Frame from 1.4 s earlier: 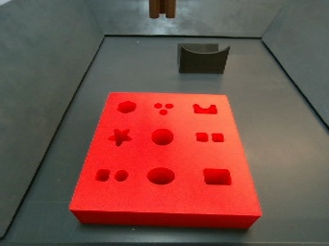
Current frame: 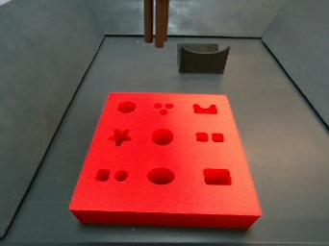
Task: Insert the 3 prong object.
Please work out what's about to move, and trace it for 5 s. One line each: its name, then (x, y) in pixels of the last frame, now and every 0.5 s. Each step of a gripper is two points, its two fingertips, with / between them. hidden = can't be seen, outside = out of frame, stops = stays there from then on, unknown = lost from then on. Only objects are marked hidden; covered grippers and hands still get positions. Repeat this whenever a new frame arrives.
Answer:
brown three-prong peg: (156, 20) (168, 20) (173, 23) (172, 29) (170, 40) (168, 52) (167, 58) (170, 61) (183, 69) (172, 67) (167, 75)
gripper: outside outside (171, 4)/outside (164, 20)/(170, 12) (160, 34)/(174, 27) (157, 46)/(177, 41) (155, 50)/(178, 49) (158, 51)/(182, 52) (171, 59)/(194, 59) (160, 59)/(183, 59) (155, 66)/(178, 67)

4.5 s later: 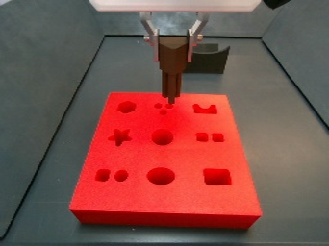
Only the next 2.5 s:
brown three-prong peg: (172, 67) (167, 75) (163, 80) (164, 82) (163, 82) (161, 88)
gripper: (160, 59)/(183, 59) (155, 66)/(178, 67) (151, 71)/(174, 71) (152, 73)/(176, 74) (151, 73)/(174, 74) (150, 79)/(172, 80)

